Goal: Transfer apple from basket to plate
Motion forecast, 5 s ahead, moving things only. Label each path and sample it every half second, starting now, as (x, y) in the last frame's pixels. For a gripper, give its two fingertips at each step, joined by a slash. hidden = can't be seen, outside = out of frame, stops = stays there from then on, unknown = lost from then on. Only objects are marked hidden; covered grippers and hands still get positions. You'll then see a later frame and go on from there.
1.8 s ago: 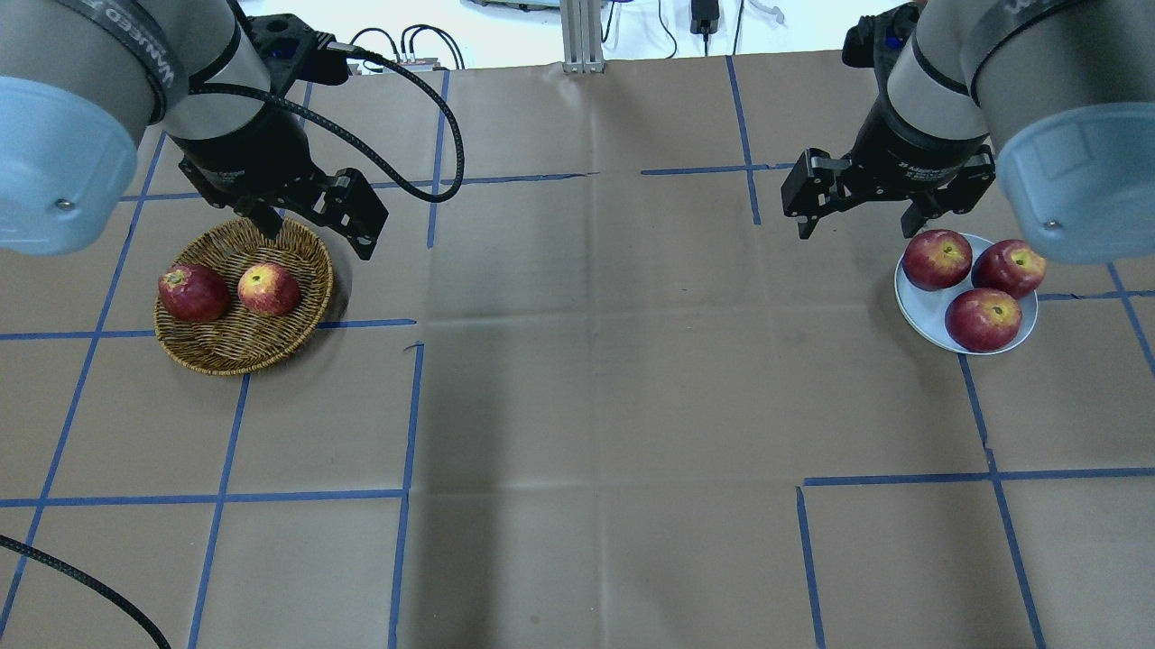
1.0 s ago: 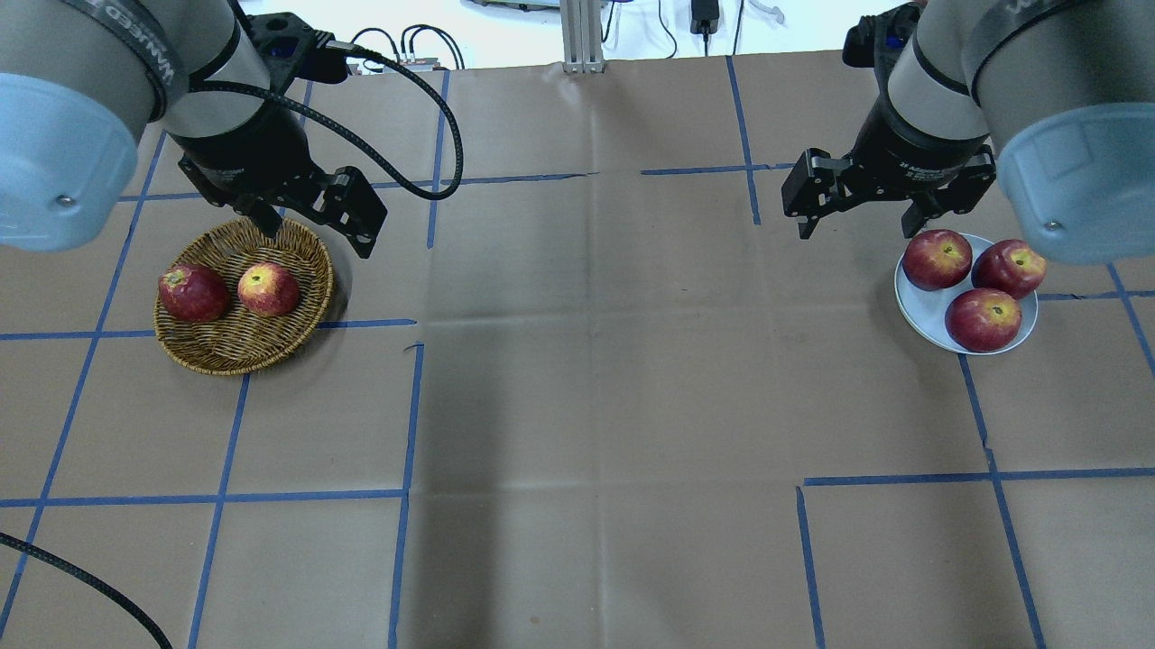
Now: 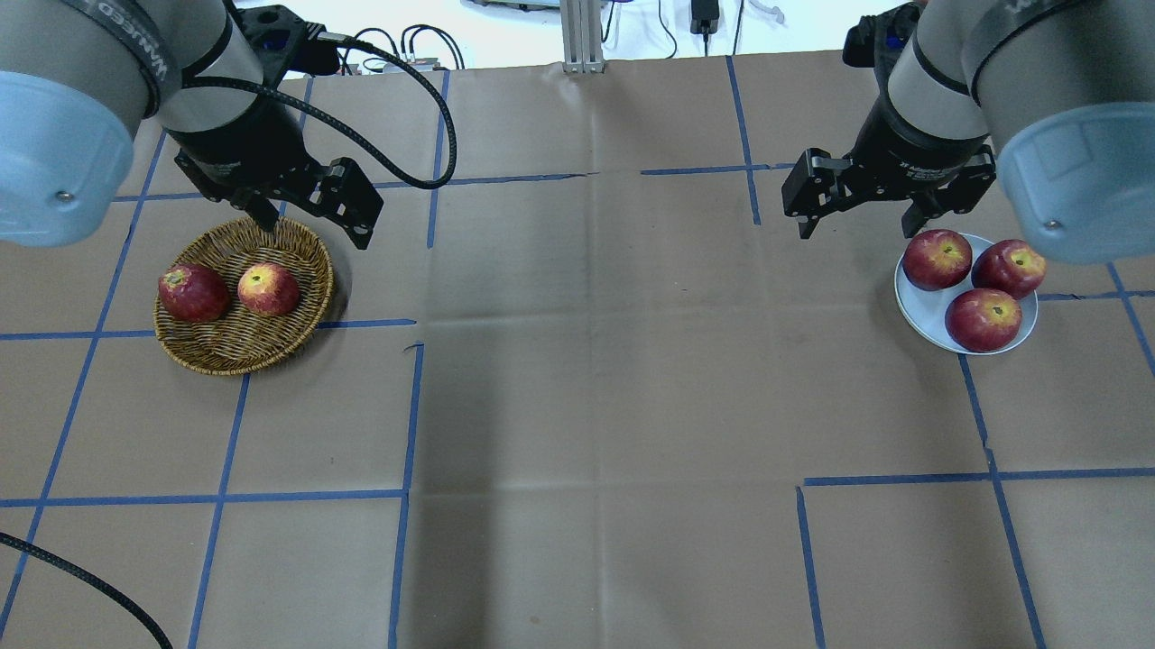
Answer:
red-yellow apple: (269, 288) (269, 288) (269, 288) (269, 288) (271, 287) (294, 272) (317, 257) (443, 263) (567, 270) (583, 282) (585, 286)
robot's left gripper: (278, 224)/(364, 239) (242, 246)/(319, 264) (221, 254)/(276, 281) (232, 254)/(276, 285) (252, 272)/(290, 299) (264, 282)/(287, 298) (283, 248)/(312, 262) (440, 257)/(474, 265) (554, 263)/(588, 270) (572, 276)/(604, 284) (570, 282)/(606, 291)

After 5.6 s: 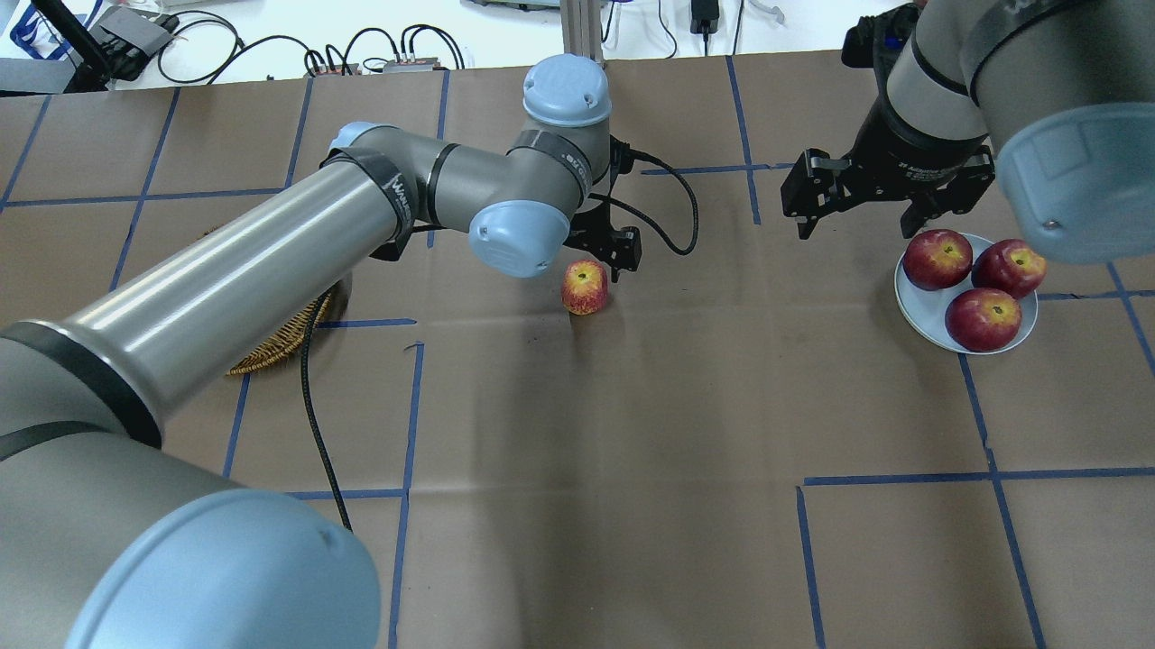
red-yellow apple: (585, 287) (585, 287) (585, 287) (585, 287) (585, 287) (585, 287) (585, 287) (585, 287) (585, 287) (590, 272) (654, 234)
robot's left gripper: (550, 262)/(611, 276) (447, 220)/(518, 236) (294, 214)/(379, 229) (273, 228)/(356, 247) (274, 235)/(357, 253) (274, 235)/(357, 254) (274, 235)/(357, 254) (273, 234)/(356, 253) (269, 229)/(353, 248) stops
robot's right gripper: (807, 230)/(902, 229) (806, 231)/(901, 230) (804, 223)/(900, 222) (725, 206)/(817, 206) (598, 235)/(676, 235) (557, 266)/(625, 266) (559, 283)/(621, 281) (560, 291)/(620, 289) (571, 291)/(609, 290) (576, 267)/(611, 267) (672, 224)/(712, 222)

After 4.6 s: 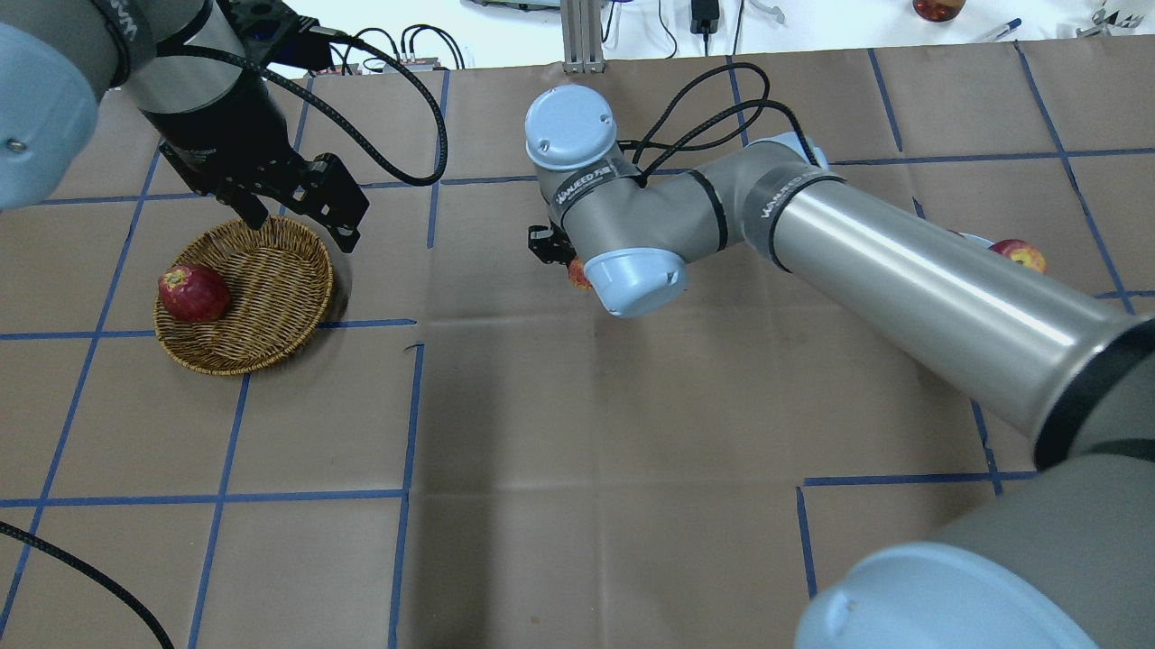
red-yellow apple: (592, 267) (695, 226) (918, 189) (954, 222) (989, 255) (1004, 266) stops
robot's right gripper: (584, 259)/(620, 259) (705, 216)/(746, 213) (894, 194)/(937, 185) (1007, 226)/(1046, 216) (990, 269)/(1027, 260) (989, 271)/(1025, 262) (989, 263)/(1037, 250) (992, 239)/(1062, 219) (979, 201)/(1057, 180) (867, 219)/(957, 212) (818, 234)/(912, 231)

